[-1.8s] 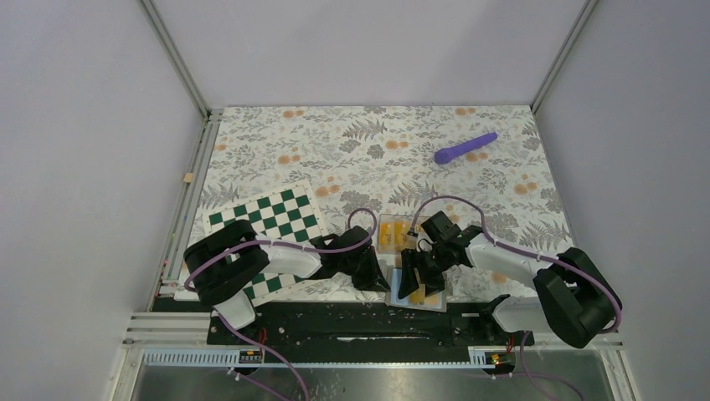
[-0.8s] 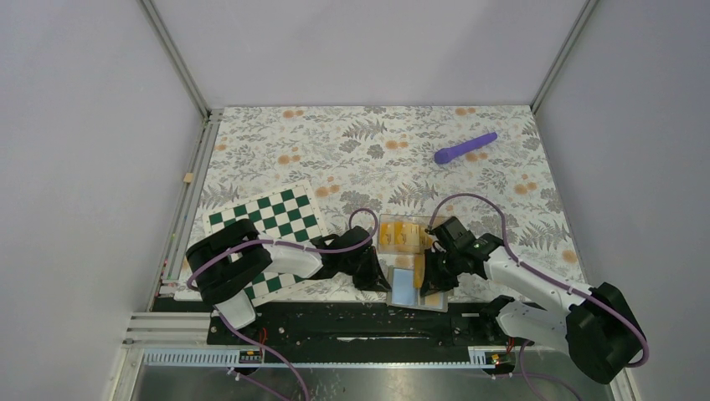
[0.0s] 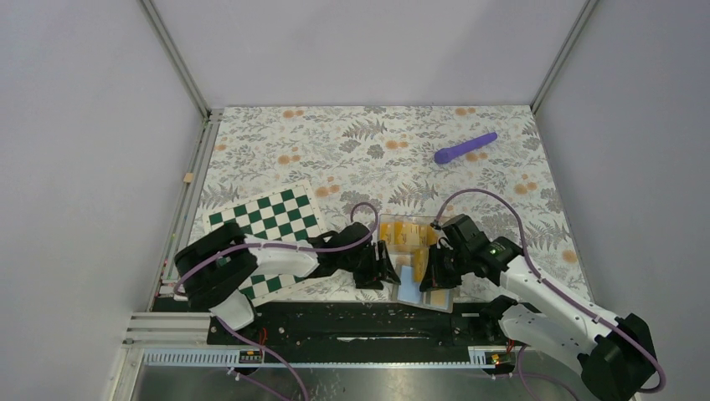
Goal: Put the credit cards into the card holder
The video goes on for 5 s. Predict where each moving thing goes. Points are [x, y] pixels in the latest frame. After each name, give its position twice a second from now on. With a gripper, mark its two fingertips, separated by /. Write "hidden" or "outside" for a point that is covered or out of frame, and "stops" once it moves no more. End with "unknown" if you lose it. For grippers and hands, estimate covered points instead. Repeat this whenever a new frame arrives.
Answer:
grey card holder: [423, 288] [423, 288] [423, 288] [423, 288] [423, 288] [423, 288] [422, 288] [419, 288] [412, 289] [406, 289] [404, 289]
orange credit card: [438, 290] [438, 290] [438, 290] [438, 290] [438, 290] [438, 290] [437, 290] [435, 291] [427, 292] [420, 292] [420, 291]
orange credit card: [420, 265] [403, 251] [394, 249] [391, 248] [394, 246] [425, 274] [429, 280] [429, 279] [419, 280] [410, 281] [407, 280]
robot's left gripper: [384, 286]/[399, 281] [383, 252]/[397, 248] [397, 247]/[397, 247] [393, 250]/[393, 250] [392, 248]/[395, 246] [384, 275]/[398, 271] [392, 278]/[392, 278] [391, 279]/[391, 279] [385, 281]/[385, 281] [380, 283]/[380, 283] [378, 286]/[378, 286]
robot's right gripper: [421, 289]/[421, 289] [401, 275]/[401, 275] [392, 270]/[397, 271] [396, 245]/[402, 250] [396, 245]/[396, 245] [427, 273]/[427, 273] [434, 287]/[434, 287] [430, 279]/[430, 279] [422, 279]/[422, 279] [412, 281]/[412, 281] [408, 278]/[408, 278]

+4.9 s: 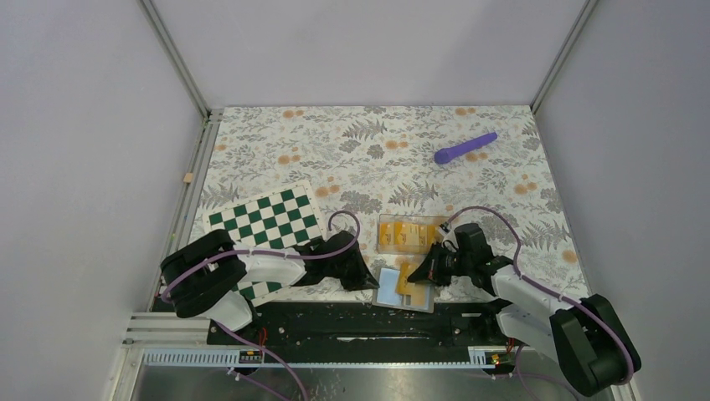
grey card holder: [404, 289] [406, 290] [409, 289] [412, 292] [414, 296] [415, 297] [415, 297] [415, 297] [415, 296] [399, 288] [387, 283]
orange credit card: [419, 291] [422, 290] [425, 288] [427, 292] [428, 298] [429, 300] [429, 300] [429, 300] [429, 299] [412, 290] [397, 283]
orange credit card: [407, 279] [406, 285] [407, 286] [410, 291] [411, 294] [411, 295] [404, 294] [401, 294] [402, 293] [388, 285] [377, 281]
robot's left gripper: [378, 285]/[378, 285] [379, 290]/[380, 290] [382, 290]/[383, 290] [386, 290]/[387, 290] [390, 289]/[390, 289] [391, 288]/[391, 288] [391, 288]/[391, 288] [375, 286]/[394, 278] [391, 288]/[408, 279] [394, 286]/[395, 286] [366, 272]/[367, 272]
robot's right gripper: [409, 279]/[409, 279] [408, 285]/[408, 285] [406, 287]/[406, 287] [413, 293]/[413, 293] [410, 294]/[410, 294] [410, 294]/[421, 297] [402, 291]/[413, 296] [398, 287]/[417, 293] [415, 293]/[435, 299] [412, 290]/[433, 295] [411, 283]/[434, 286]

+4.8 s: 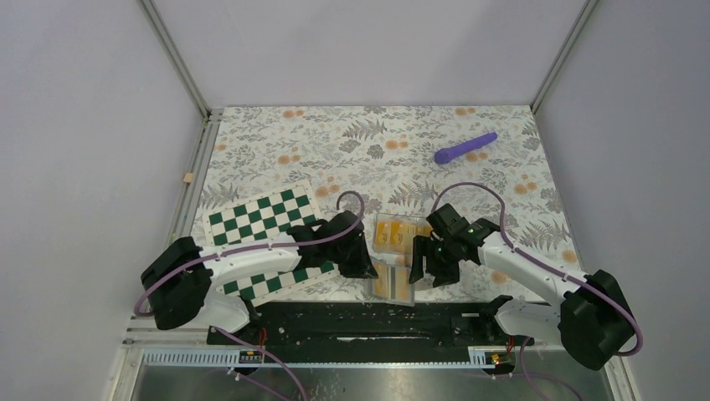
robot's left gripper: [375, 276]/[376, 275] [370, 272]/[370, 272] [371, 273]/[372, 273] [370, 273]/[373, 273] [388, 275]/[407, 276] [400, 289]/[406, 288] [398, 290]/[398, 290] [389, 290]/[395, 290] [391, 287]/[395, 286] [393, 285]/[397, 284] [394, 283]/[401, 280]
robot's right gripper: [410, 281]/[432, 284] [408, 283]/[430, 285] [403, 283]/[421, 284] [411, 280]/[411, 280] [414, 281]/[414, 281] [415, 283]/[415, 283] [402, 284]/[402, 284] [396, 285]/[406, 285] [394, 281]/[402, 282] [409, 276]/[409, 276] [404, 286]/[404, 286]

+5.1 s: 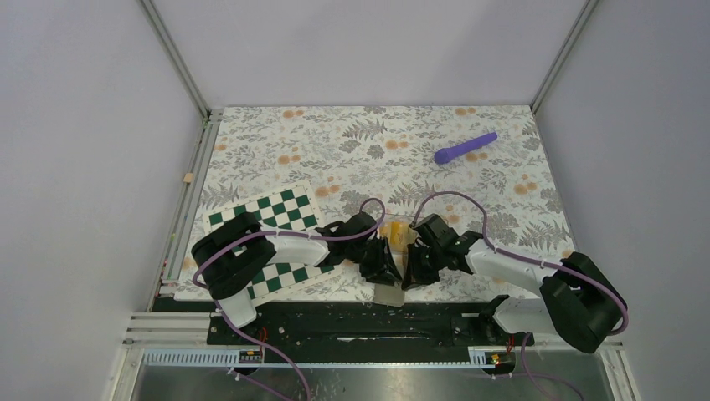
robot's left gripper: [394, 282]/[401, 279] [393, 282]/[394, 281] [393, 280]/[393, 280] [390, 280]/[390, 280] [388, 281]/[388, 281] [387, 280]/[387, 280] [386, 281]/[386, 281] [371, 272]/[394, 271] [297, 205]/[318, 194] [252, 208]/[283, 204] [240, 195]/[271, 191]
robot's right gripper: [403, 287]/[403, 287] [401, 286]/[401, 286] [399, 279]/[399, 279] [398, 277]/[398, 277] [396, 275]/[396, 275] [395, 279]/[395, 279] [392, 281]/[392, 281] [393, 276]/[406, 274] [439, 225]/[468, 232] [463, 221]/[493, 225] [467, 198]/[496, 202]

